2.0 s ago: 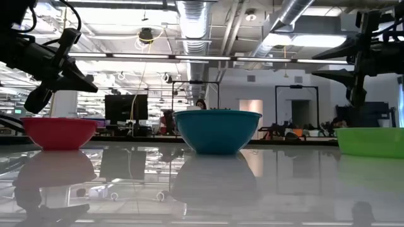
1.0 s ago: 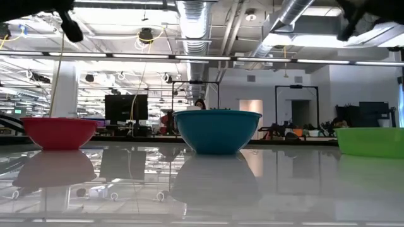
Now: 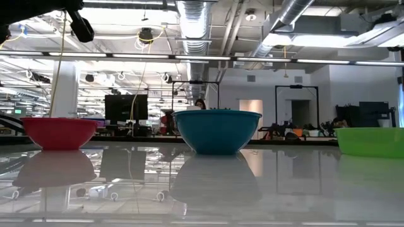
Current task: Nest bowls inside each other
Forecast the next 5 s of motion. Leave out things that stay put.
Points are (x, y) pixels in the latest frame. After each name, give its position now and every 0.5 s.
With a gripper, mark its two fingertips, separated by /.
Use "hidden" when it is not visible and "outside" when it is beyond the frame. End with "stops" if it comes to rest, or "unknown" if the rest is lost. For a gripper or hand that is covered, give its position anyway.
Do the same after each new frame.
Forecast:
light blue bowl: hidden hidden hidden (319, 2) (264, 11) (225, 47) (220, 99) hidden hidden hidden hidden
robot's left gripper: outside outside outside outside outside outside outside outside (112, 4)/(112, 4) stops
robot's right gripper: outside outside outside (394, 46)/(394, 48) (250, 29)/(250, 30) (222, 75)/(222, 75) (231, 112)/(231, 112) (231, 116)/(238, 118) (225, 71)/(234, 80) (232, 76)/(243, 87) (241, 117)/(257, 132)

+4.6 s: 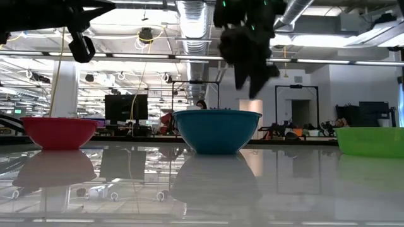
teal bowl: (217, 131) (217, 131) (193, 77) (206, 91) (220, 105) (221, 120) hidden hidden hidden hidden hidden
translucent bright green bowl: (375, 143) (375, 143) (375, 143) (375, 143) (375, 143) (375, 143) (375, 143) (375, 143) (376, 143) (358, 133) (248, 83)
robot's right gripper: (239, 90)/(251, 100) (244, 124)/(260, 138) (209, 99)/(210, 101) (222, 92)/(223, 93) (243, 103)/(244, 103) (236, 116)/(237, 117) (240, 95)/(249, 100) (310, 94)/(313, 100) (374, 121)/(373, 127) (368, 137)/(368, 137) (262, 97)/(262, 97)

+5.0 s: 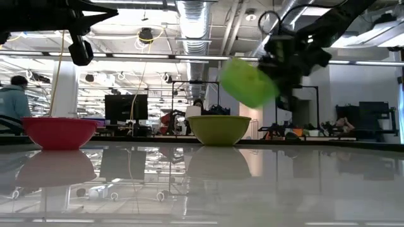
red bowl: (60, 133) (60, 133) (60, 133) (60, 133) (60, 133) (60, 133) (60, 133) (63, 133) (68, 133) (87, 119) (156, 74)
translucent bright green bowl: (248, 83) (209, 96) (215, 111) hidden hidden hidden hidden hidden hidden hidden hidden
large olive green bowl: (219, 130) (219, 130) (219, 130) (219, 130) (218, 129) (212, 127) (209, 126) stops
robot's left gripper: (117, 11)/(117, 11) (118, 13)/(118, 13) (118, 12)/(118, 12) (117, 11)/(117, 11) (116, 7)/(116, 7) (114, 4)/(114, 4) (85, 68)/(85, 68) (68, 90)/(68, 86) (74, 111)/(73, 98) (61, 153)/(62, 152) (180, 45)/(180, 45)
robot's right gripper: (262, 97)/(262, 97) (225, 98)/(225, 98) (228, 105)/(230, 105) (213, 104)/(217, 106) (212, 134)/(213, 134) (212, 132)/(212, 132) (210, 120)/(211, 121) (222, 13)/(224, 17) outside outside outside

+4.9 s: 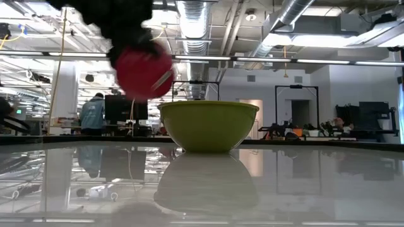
red bowl: (144, 72) (202, 83) (215, 96) (208, 103) (201, 108) (201, 108) (200, 110) hidden hidden hidden hidden
large olive green bowl: (208, 125) (208, 125) (208, 125) (207, 125) (197, 127) stops
robot's left gripper: (163, 58)/(163, 57) (221, 77)/(221, 77) (228, 101)/(230, 100) (217, 85)/(223, 83) (218, 71)/(218, 71) (218, 89)/(218, 89) (224, 95)/(224, 95) (221, 92)/(221, 92) (203, 102)/(203, 102) (200, 97)/(200, 97) (173, 32)/(173, 32)

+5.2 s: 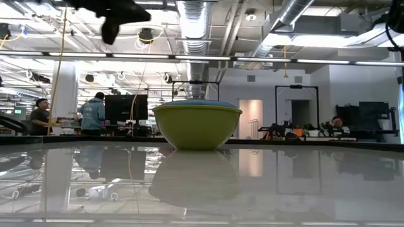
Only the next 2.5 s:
robot's left gripper: (153, 16)/(153, 16) (123, 41)/(123, 41) (116, 58)/(116, 58) (118, 66)/(118, 66) (112, 91)/(112, 91) (113, 88)/(113, 88)
robot's right gripper: outside (368, 5)/(365, 13) (382, 37)/(378, 46) (366, 51)/(362, 57) (374, 48)/(370, 53) (345, 62)/(343, 65)

